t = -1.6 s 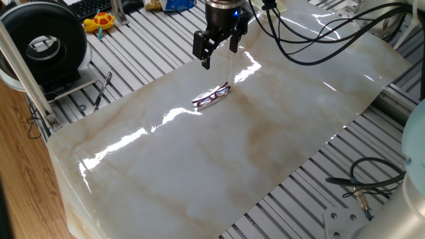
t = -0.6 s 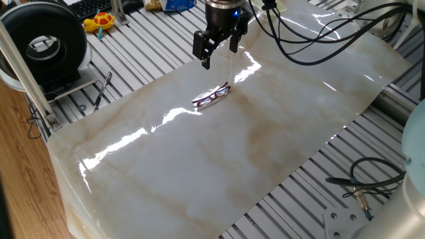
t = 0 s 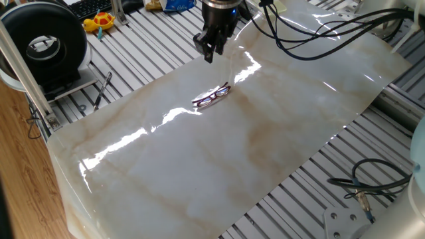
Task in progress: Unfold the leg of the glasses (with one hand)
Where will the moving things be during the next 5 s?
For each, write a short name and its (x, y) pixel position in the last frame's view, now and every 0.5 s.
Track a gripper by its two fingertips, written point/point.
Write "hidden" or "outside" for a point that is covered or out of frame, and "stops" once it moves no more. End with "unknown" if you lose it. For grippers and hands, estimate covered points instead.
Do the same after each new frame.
gripper: (212, 58)/(213, 57) (208, 54)/(208, 54) (208, 58)/(208, 57) (207, 66)/(214, 56) (211, 69)/(214, 58) (215, 74)/(214, 64) (218, 79)/(216, 70) (219, 83)/(216, 75) (216, 85)/(213, 77) stops

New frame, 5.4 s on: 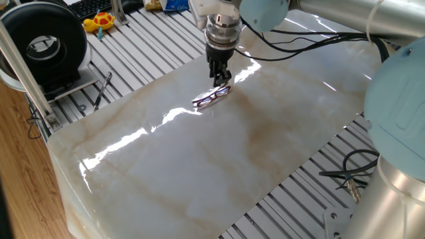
gripper: (216, 86)/(212, 77) (217, 89)/(213, 79) (216, 92)/(213, 82) (215, 93)/(211, 85) (214, 94)/(211, 85) (215, 96)/(212, 87) (216, 96)/(212, 87) (216, 96)/(213, 88) (217, 97)/(214, 90) (216, 93)/(216, 92) (216, 91)/(216, 91)

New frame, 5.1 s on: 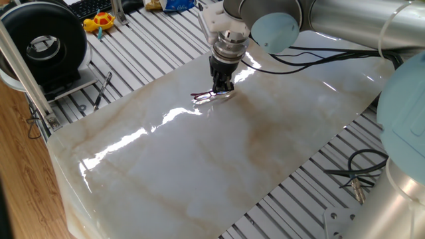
gripper: (216, 91)/(216, 91) (216, 92)/(215, 91) (216, 92)/(215, 91) (215, 92)/(215, 91) (216, 93)/(215, 90) (217, 94)/(215, 88) (217, 94)/(215, 89) (217, 95)/(215, 90) (217, 92)/(217, 92) (218, 91)/(217, 91) (221, 85)/(221, 84)

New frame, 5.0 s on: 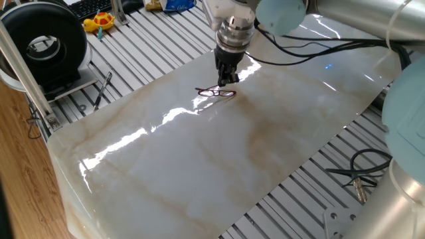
dark red eyeglasses: (216, 91) (217, 89) (221, 85) (220, 82) (224, 78) (227, 75) (230, 71) (234, 68) (238, 67) stops
gripper: (221, 85)/(221, 85) (223, 80)/(223, 80) (228, 75)/(228, 74) (228, 70)/(228, 70) (233, 65)/(233, 65) (233, 61)/(233, 61) (238, 58)/(238, 58) (245, 55)/(245, 55) stops

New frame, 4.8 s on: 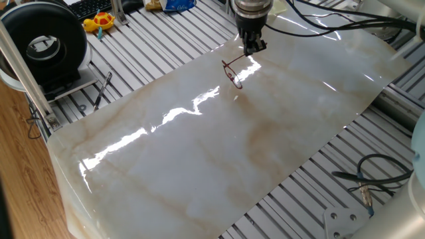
dark red eyeglasses: (238, 66) (237, 65) (236, 64) (235, 65) (234, 67) (234, 68) (215, 85) (211, 89) stops
gripper: (247, 54)/(247, 54) (245, 52)/(245, 52) (244, 52)/(244, 51) (243, 54)/(243, 53) (242, 55)/(242, 54) (242, 55)/(241, 55) (244, 59)/(238, 51) (244, 58)/(238, 51) (243, 57)/(238, 50) (239, 64)/(235, 57) (235, 69)/(233, 64)

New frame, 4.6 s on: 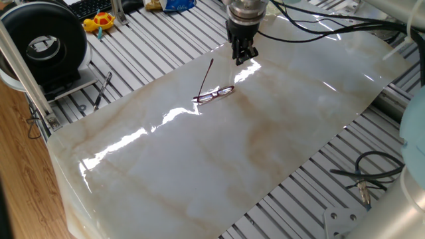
gripper: (239, 65)/(235, 58) (235, 69)/(233, 64) (228, 72)/(227, 67) (227, 73)/(227, 68) (223, 73)/(223, 69) (217, 73)/(217, 71) (214, 76)/(214, 73) (214, 76)/(215, 73) (211, 78)/(212, 74) (205, 78)/(206, 75) (205, 77)/(205, 74)

